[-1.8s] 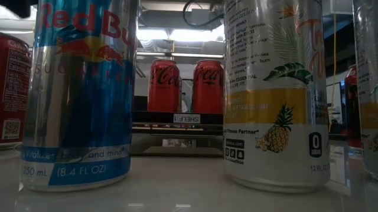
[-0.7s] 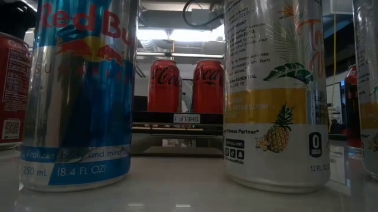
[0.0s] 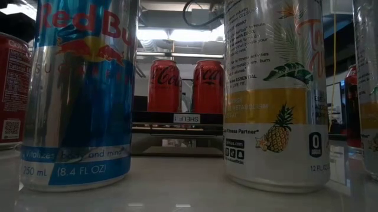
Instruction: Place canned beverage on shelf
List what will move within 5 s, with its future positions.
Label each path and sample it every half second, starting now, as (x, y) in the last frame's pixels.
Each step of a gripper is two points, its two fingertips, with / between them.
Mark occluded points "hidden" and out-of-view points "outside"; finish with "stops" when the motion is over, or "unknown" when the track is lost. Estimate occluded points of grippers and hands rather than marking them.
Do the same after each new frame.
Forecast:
red Coca-Cola can: (5, 91) (48, 68) (91, 45) (133, 22) (156, 54) (160, 73) (161, 75) (160, 76) stops
left gripper: (0, 53)/(24, 54) (42, 39)/(61, 40) (83, 25)/(99, 26) (125, 11)/(137, 12) (151, 45)/(158, 45) (158, 67)/(162, 64) (158, 71)/(162, 67) (158, 72)/(162, 68) (158, 74)/(162, 70) (157, 75)/(162, 70) outside

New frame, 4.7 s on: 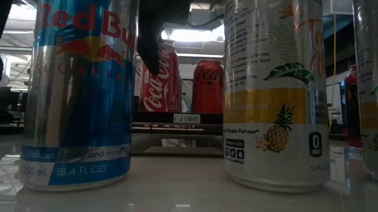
red Coca-Cola can: (366, 106) (366, 106) (366, 106) (366, 106) (366, 106) (366, 106) (366, 106) (366, 106) (363, 104) (347, 80) hidden
right gripper: outside outside outside outside outside outside (337, 74)/(373, 74) (342, 82)/(375, 82) (346, 90)/(374, 90) (335, 67)/(364, 67) outside

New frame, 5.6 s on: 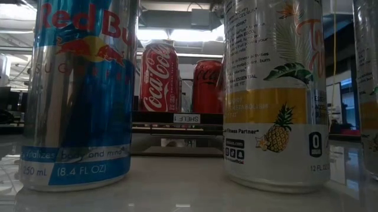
red Coca-Cola can: (238, 72) (228, 78) (225, 80) (225, 80) (227, 79) stops

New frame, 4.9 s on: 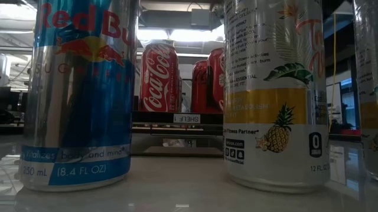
red Coca-Cola can: (230, 79) (228, 79) (220, 79) stops

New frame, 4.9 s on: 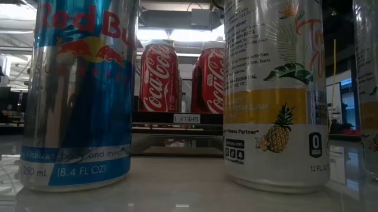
blue and silver Red Bull can: hidden hidden hidden hidden hidden (123, 37) (130, 21) hidden (133, 1) (145, 1) (147, 0)

